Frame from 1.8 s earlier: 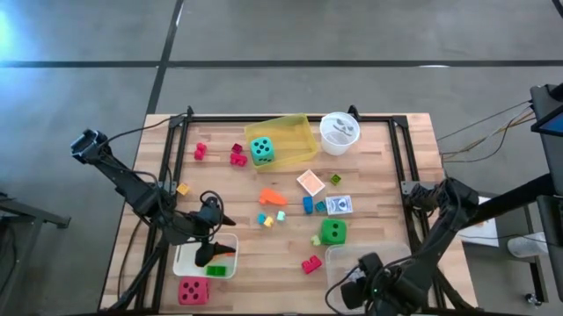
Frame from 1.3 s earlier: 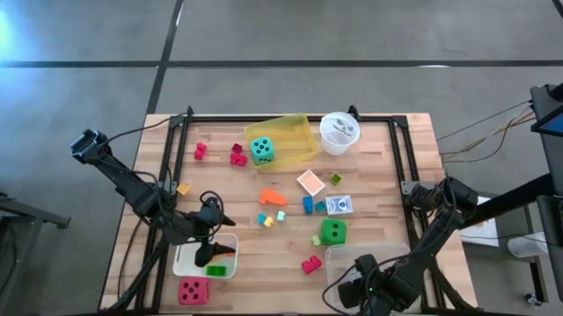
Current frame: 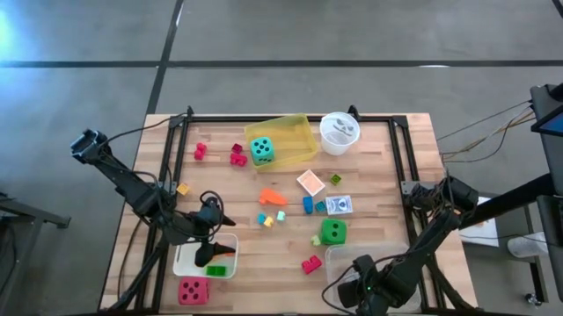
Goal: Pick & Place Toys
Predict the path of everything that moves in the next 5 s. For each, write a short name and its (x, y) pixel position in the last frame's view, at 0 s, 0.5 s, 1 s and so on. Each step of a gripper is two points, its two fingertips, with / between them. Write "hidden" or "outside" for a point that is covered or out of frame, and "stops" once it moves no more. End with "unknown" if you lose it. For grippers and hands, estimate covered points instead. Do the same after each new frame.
robot's right gripper: (355, 290)/(362, 287) (352, 289)/(365, 285) (354, 288)/(367, 283) (357, 284)/(370, 279) (360, 283)/(373, 279) (360, 282)/(374, 278) (361, 285)/(375, 280) (365, 292)/(378, 283) (371, 286)/(384, 276) (342, 256)/(354, 245) (325, 219)/(338, 211)

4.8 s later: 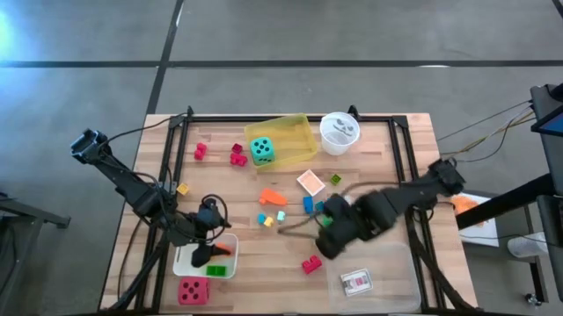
robot's left gripper: (232, 228)/(230, 253) (227, 238)/(222, 263) (221, 243)/(215, 267) (217, 242)/(209, 266) stops
robot's right gripper: (330, 234)/(342, 223) (329, 218)/(344, 214) (322, 221)/(337, 220) (319, 221)/(334, 221) (318, 226)/(333, 226) (322, 225)/(337, 224) (328, 227)/(339, 218) (331, 231)/(340, 220) (333, 227)/(342, 215) (336, 222)/(345, 214) (333, 221)/(339, 210)

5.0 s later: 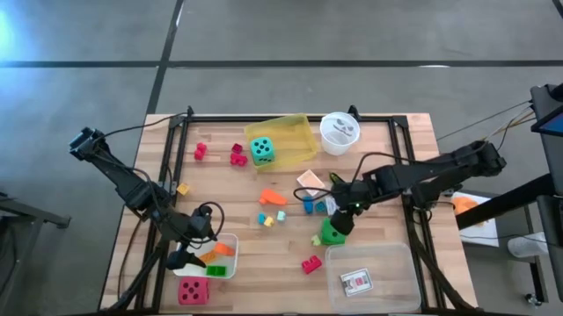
robot's right gripper: (333, 221)/(339, 210) (323, 219)/(330, 210) (321, 225)/(326, 214) (317, 227)/(323, 215) (321, 239)/(328, 222) (327, 232)/(335, 214) (329, 232)/(336, 214) (329, 239)/(336, 222) (328, 242)/(335, 227) (331, 240)/(335, 232) (328, 236)/(333, 230)

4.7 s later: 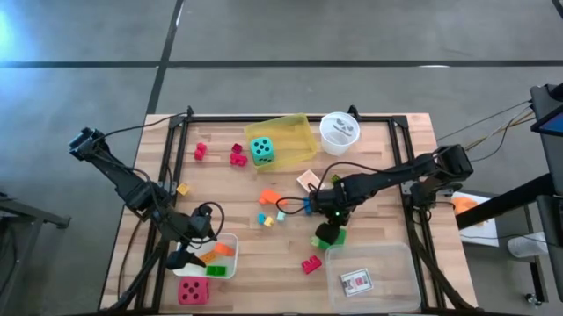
large green die: (332, 235) (331, 236) (335, 232) (330, 222) (311, 189) (288, 148) (282, 136) (281, 134) (283, 134) (286, 136) (286, 140)
robot's left gripper: (217, 241)/(206, 265) (217, 241)/(206, 265) (217, 241)/(206, 265) (217, 241)/(206, 265) (222, 232)/(209, 258) (213, 217)/(202, 240) stops
robot's right gripper: (329, 238)/(334, 230) (327, 235)/(333, 230) (328, 230)/(334, 225) (325, 217)/(330, 212) (309, 191)/(315, 185) (284, 145)/(290, 142) (277, 123)/(284, 121) (276, 128)/(282, 125) (281, 128)/(288, 126) (283, 134)/(290, 131) (289, 131)/(295, 128)

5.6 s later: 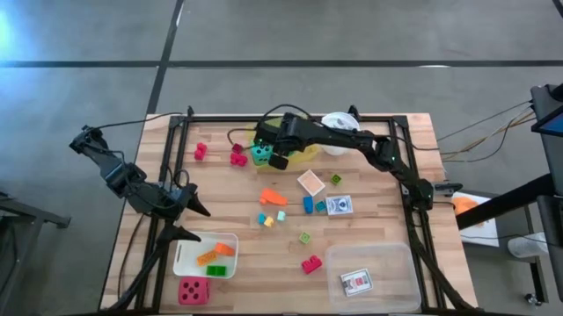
large green die: (283, 147) hidden hidden hidden hidden hidden hidden (280, 156) (277, 156) stops
robot's right gripper: (281, 144)/(283, 137) (279, 150)/(280, 143) (278, 154)/(279, 147) (277, 155)/(278, 148) (276, 158)/(278, 147) (274, 163)/(278, 146) (272, 160)/(277, 142) (289, 146)/(292, 142) (298, 151)/(298, 151) (288, 158)/(288, 158) (296, 154)/(296, 154)

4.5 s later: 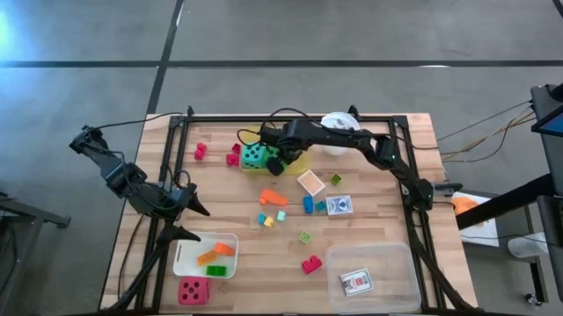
robot's left gripper: (210, 216)/(201, 239) (210, 216)/(201, 239) (210, 215)/(201, 238) (215, 208)/(208, 231) (217, 199)/(208, 223) (229, 194)/(223, 222) (216, 150)/(232, 164) (190, 138)/(210, 142) (192, 142)/(211, 149) (193, 146)/(211, 152) (191, 149)/(210, 153)
robot's right gripper: (288, 158)/(288, 158) (296, 154)/(296, 154) (308, 173)/(308, 173) (309, 185)/(309, 185) (307, 200)/(307, 200) (305, 210)/(305, 210) (313, 207)/(313, 207) stops

